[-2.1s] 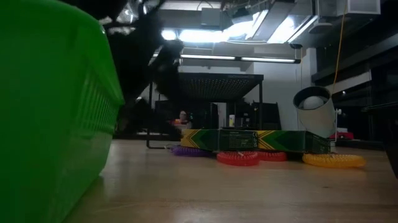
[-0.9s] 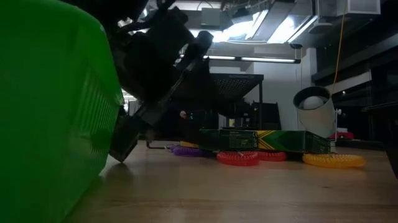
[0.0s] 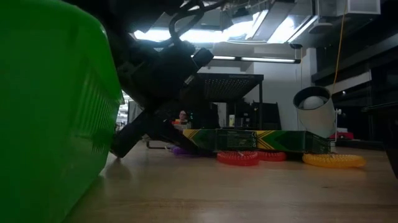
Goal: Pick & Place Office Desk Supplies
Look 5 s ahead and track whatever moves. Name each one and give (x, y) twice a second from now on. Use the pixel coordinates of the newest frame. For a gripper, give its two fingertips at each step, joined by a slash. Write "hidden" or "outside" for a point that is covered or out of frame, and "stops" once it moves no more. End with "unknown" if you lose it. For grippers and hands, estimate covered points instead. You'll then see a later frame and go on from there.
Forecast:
green and yellow crayon box: (220, 140) (224, 138) (194, 113) (165, 88) (135, 64) (91, 25) (68, 13) (59, 19) hidden (16, 40) (60, 32)
green plastic basket: (53, 108) (53, 108) (53, 108) (53, 108) (53, 108) (53, 108) (53, 108) (53, 108) (52, 98) (45, 103) (44, 110)
robot's left gripper: (201, 163)/(185, 183) (206, 165)/(197, 179) (210, 151)/(206, 157) (202, 105)/(198, 112) (137, 57)/(129, 61) outside (87, 36)/(72, 33) (93, 15)/(74, 10) (58, 27)/(35, 21) (49, 19)/(23, 12) (54, 24)/(31, 21)

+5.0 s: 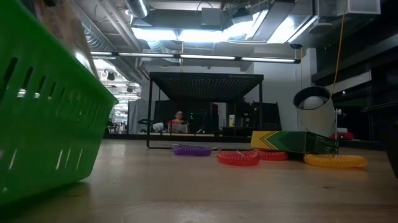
green and yellow crayon box: (60, 32) (51, 13) (33, 11) (11, 20) (22, 27) (17, 31) (7, 30) (9, 79) (13, 101) (29, 79) (39, 64)
green plastic basket: (44, 110) (43, 115) (43, 118) (43, 118) (43, 118) (44, 118) (45, 119) (42, 121) stops
robot's left gripper: (54, 24)/(31, 21) outside outside outside outside outside outside outside (25, 78)/outside (45, 11)/outside outside

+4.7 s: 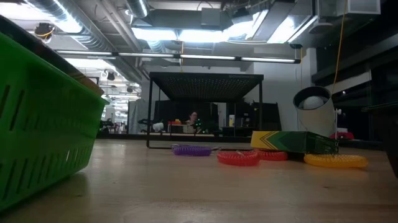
robot's left gripper: outside outside outside outside outside (107, 44)/(98, 41) (135, 67)/(129, 69) (192, 98)/(185, 110) (241, 123)/(235, 138) (242, 129)/(235, 143) (242, 141)/(231, 153)
robot's right gripper: outside outside outside outside outside (221, 36)/(225, 51) (212, 20)/(219, 39) (215, 10)/(221, 30) (218, 2)/(223, 24) outside/(222, 18) outside

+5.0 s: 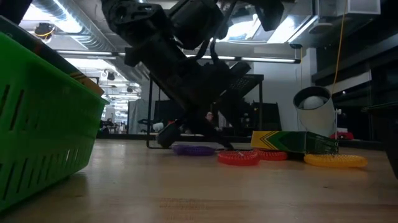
green and yellow crayon box: (295, 142) (295, 142) (297, 142) (297, 142) (297, 143) (300, 143) (306, 144) (302, 144) (284, 136) (268, 125) (217, 62)
purple coil keychain: (195, 151) (195, 151) (197, 151) (199, 151) (205, 151) (212, 151) (218, 151) (218, 151) (218, 151) (216, 150) (195, 149)
red coil keychain: (269, 155) (269, 155) (269, 155) (269, 155) (269, 155) (270, 155) (272, 155) (270, 155) (259, 154) (250, 153) (233, 152)
yellow coil keychain: (336, 160) (336, 160) (336, 160) (336, 160) (336, 160) (338, 161) (343, 162) stops
robot's left gripper: (242, 141)/(231, 153) (243, 154)/(232, 166) (236, 149)/(227, 159) (239, 150)/(229, 160) (251, 141)/(242, 152) (247, 165)/(238, 175) (250, 165)/(247, 168) (249, 155)/(248, 156) (239, 126)/(239, 126) (235, 98)/(235, 98) (221, 33)/(221, 33)

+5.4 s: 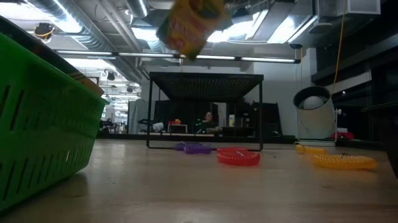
green and yellow crayon box: (193, 21) (141, 2) hidden hidden hidden hidden hidden hidden (116, 2) (139, 24) (149, 37)
robot's right gripper: outside outside outside outside outside outside outside outside outside outside/(168, 13) (152, 26)/(184, 49)

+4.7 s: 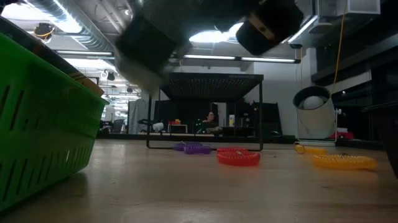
green and yellow crayon box: (39, 64) (39, 64) (39, 64) (39, 64) (39, 64) (39, 64) (19, 75) (14, 77) stops
green and yellow crayon box: (155, 38) (144, 36) (147, 36) (137, 35) (132, 35) (133, 33) (100, 34) (103, 31) (85, 4) (137, 1) (142, 4)
green plastic basket: (40, 121) (40, 121) (40, 121) (40, 121) (40, 121) (40, 121) (26, 123) (22, 124) stops
robot's left gripper: outside outside outside outside outside outside outside outside outside (62, 18)/(44, 12) (82, 71)/(66, 68)
robot's right gripper: (152, 19)/(179, 40) (139, 11)/(171, 35) (143, 5)/(176, 29) (131, 16)/(161, 39) (151, 30)/(181, 50) (140, 16)/(171, 38) (108, 22)/(142, 48) (106, 17)/(130, 39) outside outside outside

